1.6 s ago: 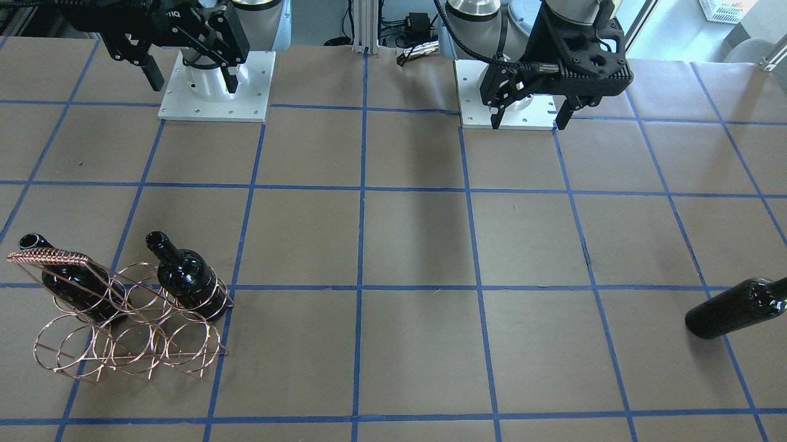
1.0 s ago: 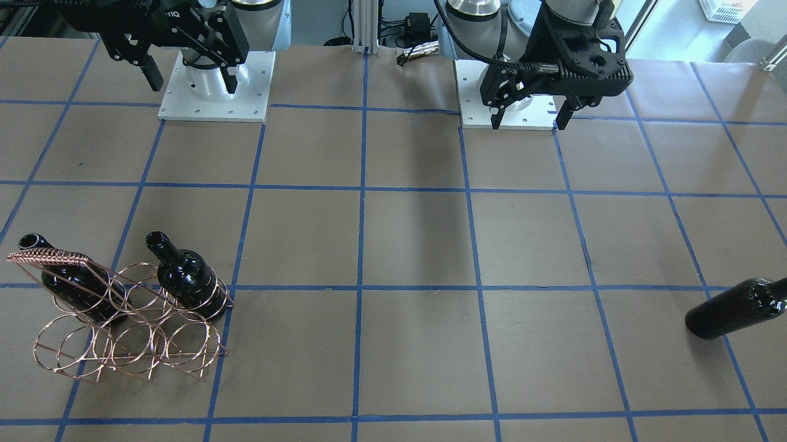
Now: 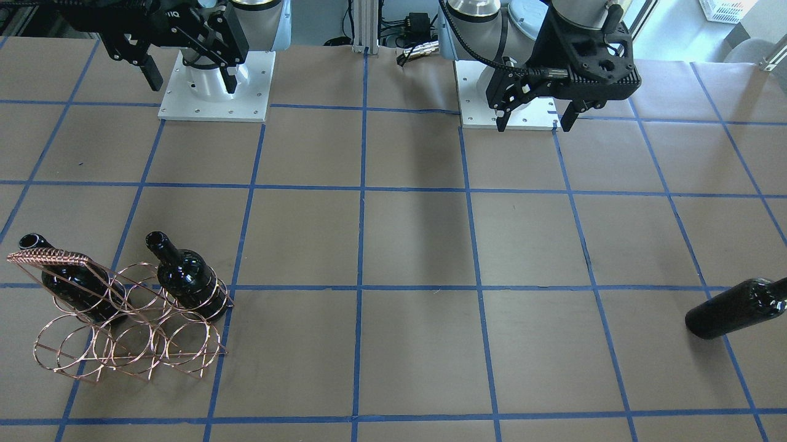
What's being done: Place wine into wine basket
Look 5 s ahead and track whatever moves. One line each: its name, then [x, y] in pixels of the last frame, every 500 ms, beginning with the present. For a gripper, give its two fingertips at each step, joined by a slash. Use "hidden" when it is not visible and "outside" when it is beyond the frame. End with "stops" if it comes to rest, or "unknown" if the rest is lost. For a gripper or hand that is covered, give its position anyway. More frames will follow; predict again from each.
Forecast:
dark wine bottle: [740, 307] [740, 307] [740, 307] [740, 307] [740, 307] [740, 307] [740, 307] [739, 305] [735, 302] [732, 298] [696, 288]
robot's left gripper: [563, 129]/[504, 129] [651, 147]/[593, 149] [769, 175]/[710, 176] outside/[778, 218] outside/[781, 261] outside/[771, 280] outside/[763, 285] outside/[764, 285] outside/[769, 282] outside/[769, 275] [748, 266]/[729, 263]

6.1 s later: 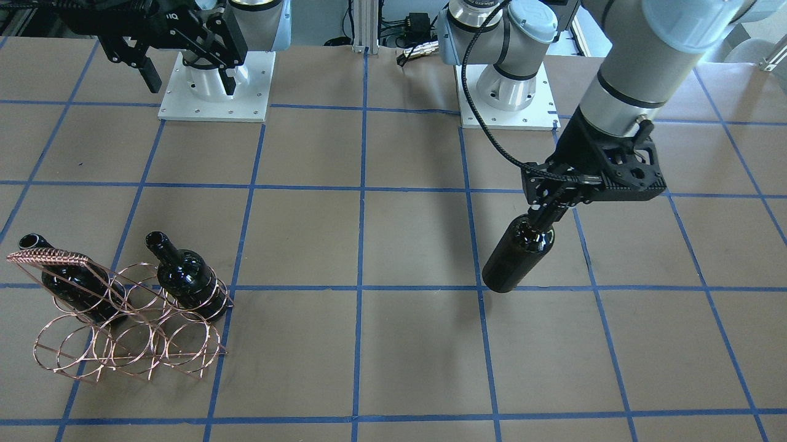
dark wine bottle: [520, 248] [498, 229] [477, 210] [470, 203] [465, 197] [464, 191] [464, 185] stops
robot's left gripper: [553, 216]/[535, 216] [509, 192]/[491, 193] [497, 177]/[480, 178] [487, 172]/[471, 173] [482, 168]/[466, 169] [481, 166]/[465, 167] [482, 161]/[465, 162] [499, 156]/[457, 157] [570, 138]/[515, 140] [654, 147]/[598, 148] [691, 161]/[635, 160]
robot's right gripper: [235, 92]/[167, 90] [235, 92]/[167, 89] [236, 92]/[167, 89] [236, 91]/[168, 89] [235, 94]/[167, 91] [236, 95]/[169, 92] [237, 95]/[170, 92] [243, 96]/[178, 93] [254, 95]/[189, 94] [310, 99]/[250, 99] [378, 120]/[319, 116]

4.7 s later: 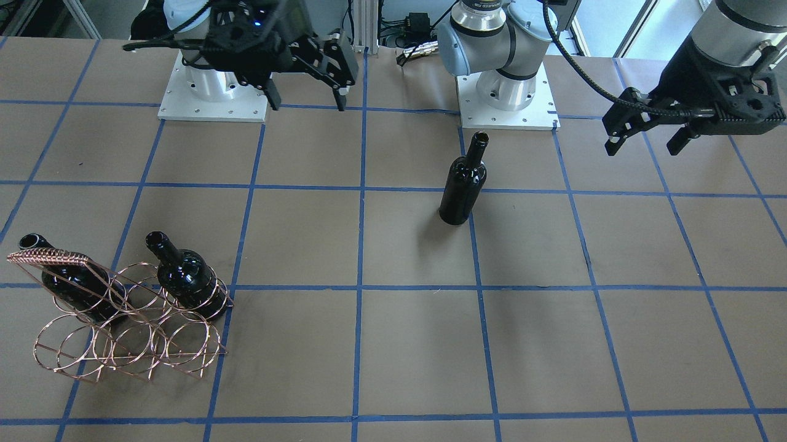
dark wine bottle: [464, 184] [464, 184] [464, 184] [464, 184] [464, 184] [464, 184] [464, 184] [465, 184] [430, 172] [393, 160] [296, 139]
robot's left gripper: [666, 151]/[610, 152] [696, 163]/[641, 162] [698, 164]/[643, 163] stops
robot's right gripper: [343, 107]/[283, 106] [378, 120]/[319, 117] [379, 115]/[320, 112] [425, 125]/[368, 116] [479, 135]/[426, 125] [512, 151]/[462, 143] [503, 152]/[458, 146] [486, 149]/[466, 147] [480, 147]/[462, 145] [411, 122]/[391, 120] [308, 93]/[285, 92]

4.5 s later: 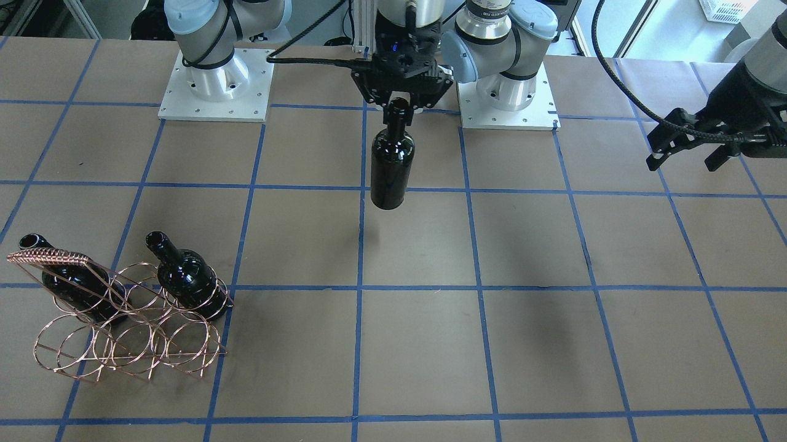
dark wine bottle: [392, 160] [294, 139] [201, 147] [124, 165] [114, 211] [105, 256] [111, 265] [119, 272] [127, 279] stops
robot's left gripper: [704, 167]/[650, 167] [700, 168]/[646, 167] [663, 167]/[610, 167] [612, 159]/[557, 160] [574, 154]/[517, 152] [561, 149]/[504, 145] [562, 147]/[504, 144] [561, 145]/[504, 142] [570, 144]/[513, 143] stops
robot's right gripper: [409, 121]/[389, 119] [306, 93]/[283, 92] [181, 92]/[155, 94] [99, 121]/[71, 124] [84, 187]/[56, 192] [83, 214]/[56, 220] [90, 218]/[64, 225] [98, 228]/[74, 235] [107, 244]/[84, 251] [110, 245]/[79, 252] [106, 180]/[31, 190]

